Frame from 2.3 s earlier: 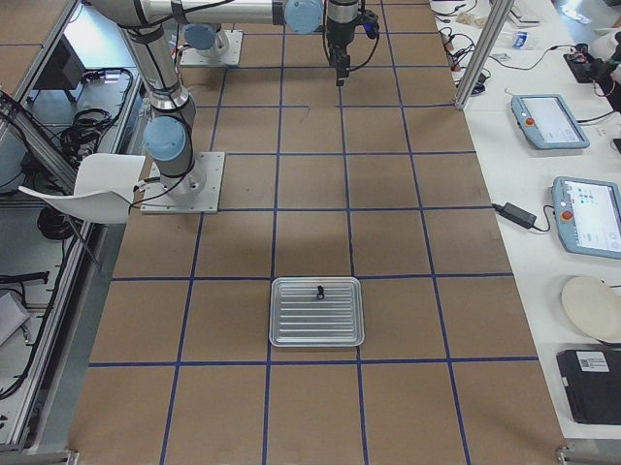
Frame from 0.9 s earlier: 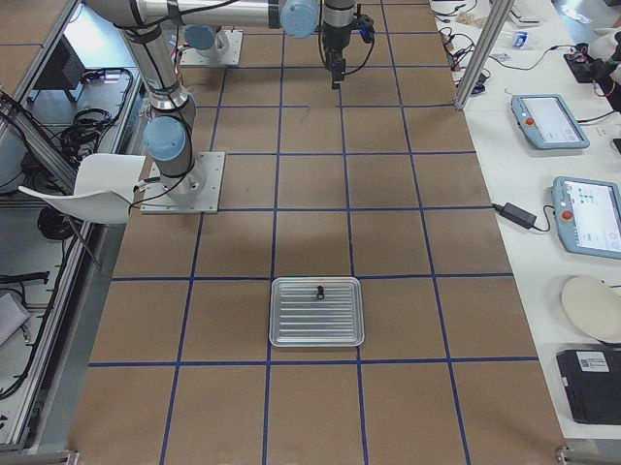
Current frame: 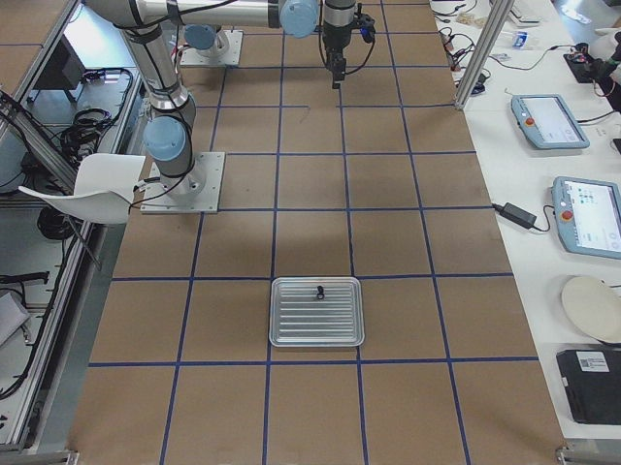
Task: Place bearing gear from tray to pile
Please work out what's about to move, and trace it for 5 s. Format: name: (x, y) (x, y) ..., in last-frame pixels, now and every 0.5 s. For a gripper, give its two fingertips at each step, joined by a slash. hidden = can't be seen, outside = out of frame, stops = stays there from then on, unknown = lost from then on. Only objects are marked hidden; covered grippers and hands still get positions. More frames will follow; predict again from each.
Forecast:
robot's right gripper: (329, 69)/(335, 87) (333, 75)/(337, 94) (329, 136)/(332, 160) (314, 224)/(321, 255) (297, 271)/(316, 298) (297, 291)/(324, 308) (305, 291)/(333, 299) (306, 292)/(333, 297) (312, 294)/(329, 298) (318, 296)/(325, 298) (319, 295)/(326, 297)

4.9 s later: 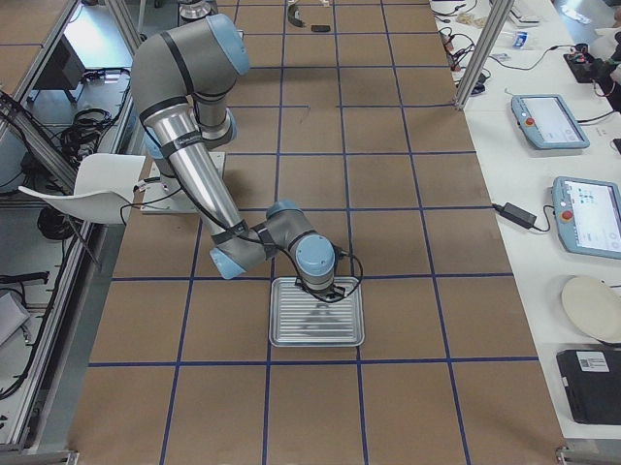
small black bearing gear: hidden hidden (363, 180) (353, 153) (336, 105) (328, 96) hidden hidden hidden (327, 95) (327, 95)
robot's left gripper: outside outside outside outside outside outside outside (337, 15)/(339, 28) (337, 56)/(337, 69) (333, 74)/(332, 87) (328, 81)/(327, 94)
robot's right gripper: (319, 296)/(325, 298) (333, 266)/(339, 269) (356, 199)/(360, 203) (355, 133)/(358, 137) (331, 98)/(332, 101) (323, 88)/(324, 93) (339, 85)/(343, 102) (361, 125)/(372, 144) (352, 198)/(364, 221) (328, 259)/(339, 285) (315, 277)/(328, 303)

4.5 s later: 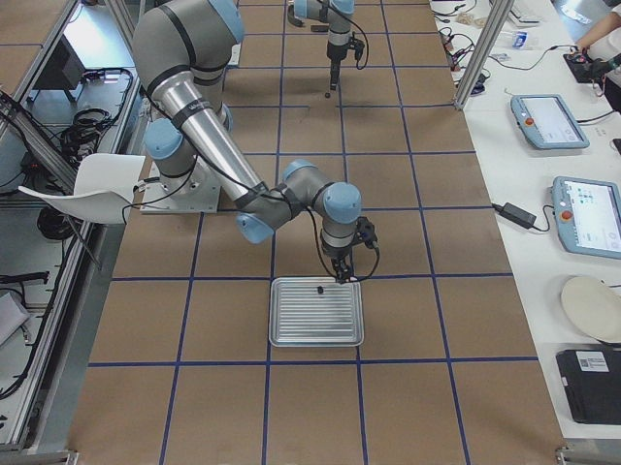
small black bearing gear: (327, 95) (327, 95) (327, 95) (331, 80) (337, 53) (343, 26) hidden hidden hidden hidden hidden
small black bearing gear: (320, 290) hidden hidden hidden hidden hidden hidden hidden (349, 186) (334, 144) (317, 95)
robot's left gripper: (333, 73)/(332, 87) (329, 81)/(327, 94) (326, 85)/(325, 95) (326, 87)/(326, 94) (330, 82)/(329, 85) (342, 32)/(342, 35) outside/(337, 1) outside/(328, 1) (323, 7)/(323, 10) (319, 11)/(319, 13) (319, 12)/(319, 15)
robot's right gripper: (328, 257)/(340, 283) (315, 277)/(328, 303) (313, 282)/(322, 301) (316, 285)/(324, 301) (320, 287)/(324, 298) (321, 287)/(324, 296) (325, 282)/(328, 289) (345, 219)/(348, 225) (340, 140)/(341, 145) (329, 103)/(330, 107) (316, 91)/(318, 95)

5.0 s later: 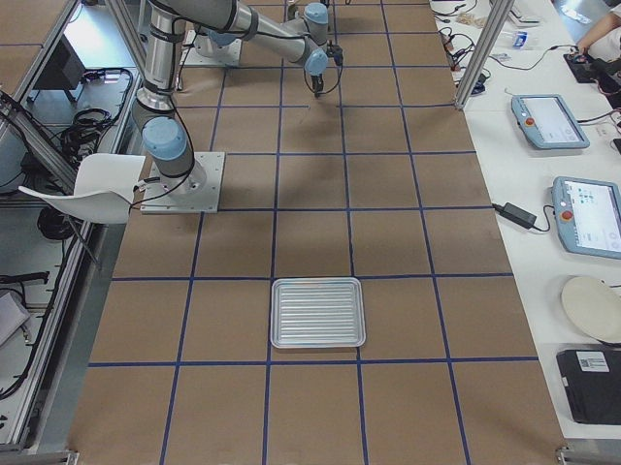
small black bearing gear: (316, 93) (316, 93) (316, 93) (316, 93) (316, 93) (316, 93) (316, 93) (316, 93) (325, 83) (334, 74) hidden
robot's left gripper: (319, 12)/(319, 15) outside/(326, 10) (344, 12)/(345, 25) (338, 47)/(337, 61) (320, 67)/(321, 81) (312, 77)/(315, 90) (312, 83)/(314, 94) (312, 86)/(314, 93) (318, 85)/(319, 89) (341, 49)/(342, 52) (339, 12)/(340, 15)
robot's right gripper: (316, 91)/(317, 95) (329, 77)/(333, 91) (350, 59)/(357, 76) (339, 47)/(344, 65) (335, 62)/(336, 82) (341, 64)/(343, 83) stops

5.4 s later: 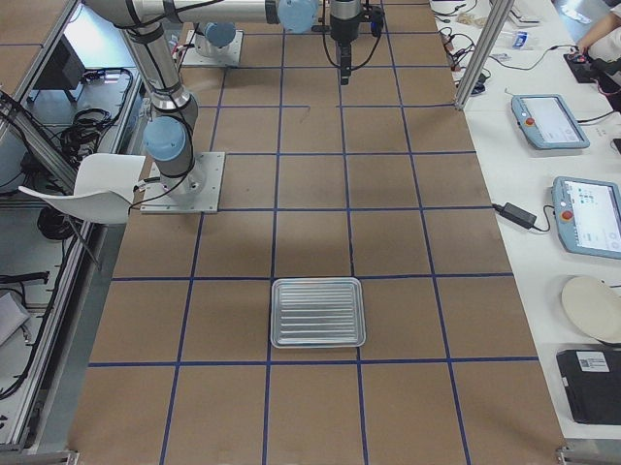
robot's left gripper: outside/(329, 1) (327, 0)/(327, 3) (324, 5)/(324, 8) (322, 9)/(321, 12) (320, 9)/(319, 13) outside outside outside outside outside outside

